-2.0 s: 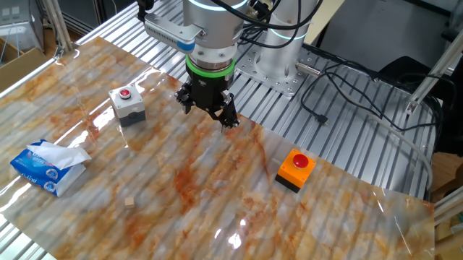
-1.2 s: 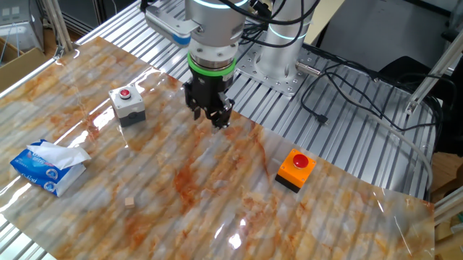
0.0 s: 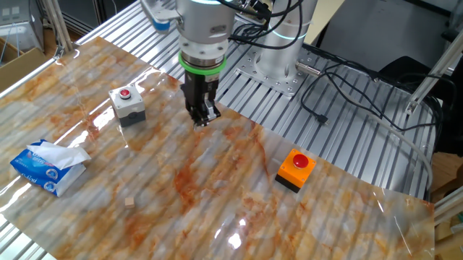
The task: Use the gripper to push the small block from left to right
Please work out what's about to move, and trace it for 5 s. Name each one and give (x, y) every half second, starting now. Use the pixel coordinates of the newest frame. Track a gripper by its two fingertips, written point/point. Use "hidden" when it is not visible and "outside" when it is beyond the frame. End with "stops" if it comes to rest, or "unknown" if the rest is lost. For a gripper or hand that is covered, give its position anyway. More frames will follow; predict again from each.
gripper: (198, 128)/(198, 128) (188, 131)/(188, 131) (172, 141)/(172, 141) (156, 147)/(156, 147) (139, 150)/(139, 150) stops

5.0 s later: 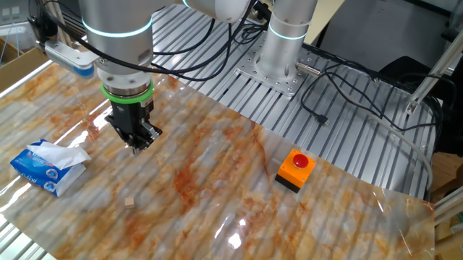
gripper: (137, 152)/(137, 152) (136, 153)/(136, 153) (136, 153)/(136, 153) (137, 152)/(137, 152) (135, 152)/(135, 152) (119, 162)/(119, 162) (111, 171)/(111, 171) (111, 176)/(111, 176) (107, 182)/(107, 182) (105, 184)/(105, 184) (105, 184)/(105, 184)

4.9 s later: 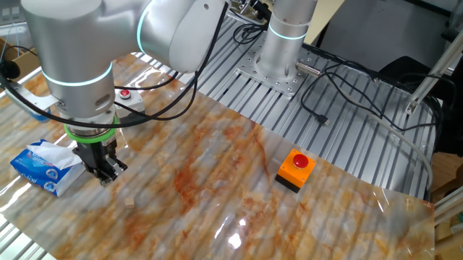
gripper: (105, 184)/(105, 184) (106, 183)/(106, 183) (105, 184)/(105, 184) (106, 183)/(106, 183) (105, 190)/(105, 190) (111, 195)/(111, 195) (112, 202)/(112, 202) (112, 203)/(112, 203) (117, 201)/(117, 201) (120, 200)/(120, 200) (126, 197)/(126, 197)

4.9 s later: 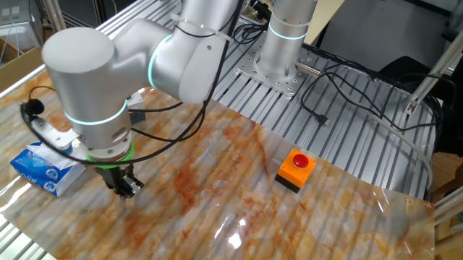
small wooden block: (130, 202) (130, 204) (131, 205) (131, 206) (129, 207) (129, 207) (129, 207) (129, 207) (131, 209) (132, 211) (135, 213)
gripper: (126, 197)/(126, 197) (130, 197)/(130, 197) (128, 200)/(128, 200) (129, 201)/(129, 201) (125, 200)/(125, 200) (121, 200)/(121, 200) (118, 201)/(118, 201) (120, 202)/(120, 202) (123, 204)/(123, 204) (125, 207)/(125, 207) (130, 208)/(130, 208)

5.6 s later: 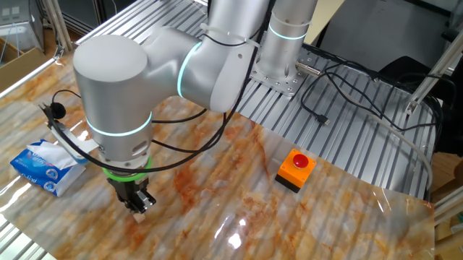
small wooden block: (140, 217) (143, 220) (146, 224) (148, 226) (148, 227) (151, 229) (154, 231) (157, 234) (159, 238) (161, 241) (162, 242)
gripper: (135, 212)/(135, 212) (141, 215)/(141, 215) (146, 217)/(146, 217) (141, 220)/(141, 220) (141, 224)/(141, 224) (146, 225)/(146, 225) (151, 226)/(151, 226) (152, 229)/(152, 229) (157, 232)/(157, 232) (162, 233)/(162, 233) (160, 235)/(160, 235)

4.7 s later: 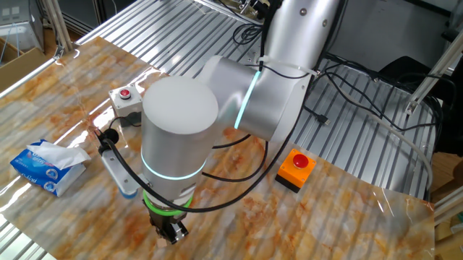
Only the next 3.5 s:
gripper: (162, 235)/(162, 235) (159, 236)/(159, 236) (155, 235)/(155, 235) (155, 236)/(155, 236) (159, 239)/(159, 239) (160, 238)/(160, 238) (152, 235)/(152, 235) (136, 216)/(136, 216)

